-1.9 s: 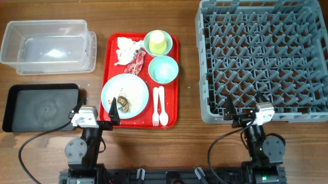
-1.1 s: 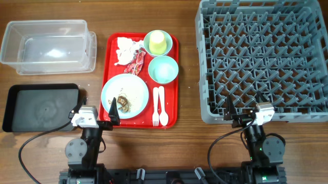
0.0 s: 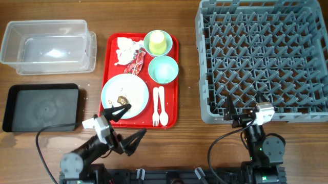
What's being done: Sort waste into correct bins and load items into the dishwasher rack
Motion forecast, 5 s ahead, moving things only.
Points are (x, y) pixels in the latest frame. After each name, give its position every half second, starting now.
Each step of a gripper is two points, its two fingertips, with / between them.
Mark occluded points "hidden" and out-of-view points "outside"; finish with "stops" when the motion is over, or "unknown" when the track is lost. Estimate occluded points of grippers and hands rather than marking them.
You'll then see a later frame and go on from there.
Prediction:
crumpled white napkin: (128, 51) (128, 51) (128, 51) (128, 51) (128, 51) (128, 51) (119, 42) (77, 16) (61, 33) (46, 51) (46, 51)
robot's left gripper: (130, 105)/(145, 128) (118, 85)/(135, 100) (110, 42)/(131, 37) (110, 47)/(135, 43) (109, 53)/(123, 48) (122, 58)/(130, 55) (120, 41)/(120, 41) (77, 26)/(77, 26) (44, 46)/(50, 27) (109, 47)/(129, 40) (125, 60)/(141, 59)

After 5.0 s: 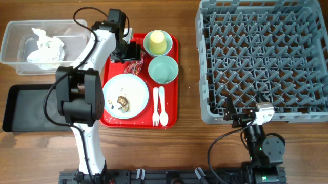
red snack wrapper: (135, 63) (137, 63) (101, 27) (76, 39) hidden (69, 42) stops
robot's left gripper: (125, 60)/(141, 59) (133, 62)/(133, 62) (93, 25)/(93, 25) (46, 39)/(52, 24) (99, 55)/(113, 44) (123, 84)/(138, 79) (146, 102)/(151, 101) (144, 96)/(152, 96) (146, 98)/(149, 98) (146, 100)/(146, 100) (146, 95)/(146, 95)

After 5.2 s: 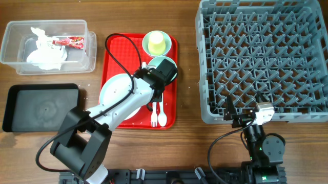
light blue plate: (122, 97) (118, 91) (101, 81) (69, 85) (53, 91) (48, 92) (36, 90) (39, 93) (63, 99) (114, 100) (124, 103)
rice and food scraps: hidden (116, 98) (97, 90) (71, 100) (56, 109) (54, 118) stops
robot's left gripper: (144, 94)/(144, 94) (141, 90)/(141, 90) (127, 77)/(127, 77) (87, 69)/(87, 69) (56, 70)/(56, 70) (37, 72)/(37, 71) (20, 75)/(20, 75) (22, 76)/(22, 76) (48, 83)/(48, 83) (135, 88)/(135, 88) (142, 92)/(142, 92)

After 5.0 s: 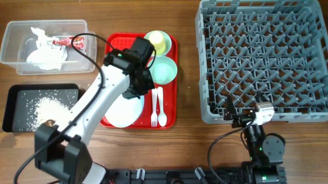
robot's left gripper: (143, 92)/(143, 92) (136, 94)/(145, 91) (52, 103)/(70, 77) (30, 124)/(40, 94) stops
robot's right gripper: (229, 96)/(256, 92) (229, 96)/(256, 92) (229, 96)/(256, 92) (239, 104)/(232, 94) (245, 70)/(249, 56) (141, 88)/(165, 75) (132, 97)/(147, 89) (143, 95)/(152, 94) (143, 99)/(152, 98) (143, 102)/(151, 101) (145, 104)/(149, 103)

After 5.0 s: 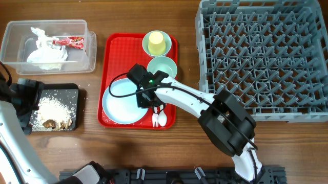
light blue plate: (126, 101) (132, 69) (203, 23) (228, 11) (228, 26) (231, 31) stops
mint green bowl: (162, 71) (162, 71) (162, 71) (162, 71) (162, 71) (162, 71) (162, 71) (162, 71) (162, 71) (204, 35) (264, 46)
robot's right gripper: (145, 104)/(150, 103) (153, 87)/(153, 87) (242, 18)/(242, 18) (258, 20)/(258, 20) (245, 25)/(249, 25) (167, 30)/(193, 22) (140, 79)/(152, 73) (148, 77)/(153, 75) (150, 79)/(150, 79) (198, 38)/(198, 38) (260, 40)/(260, 40)

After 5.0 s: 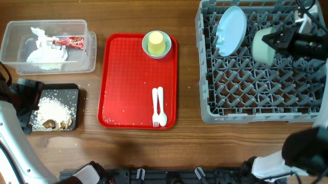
mint green bowl: (264, 46) (257, 52) (266, 66) (268, 69) stops
robot's right gripper: (262, 39)/(262, 39) (262, 42)/(262, 43) (285, 48)/(288, 57) (285, 51)/(286, 51) (279, 61)/(279, 61) (268, 59)/(268, 59) (269, 64)/(269, 64) (278, 65)/(278, 65) (256, 47)/(258, 48) (158, 84)/(169, 83) (148, 100)/(158, 99)

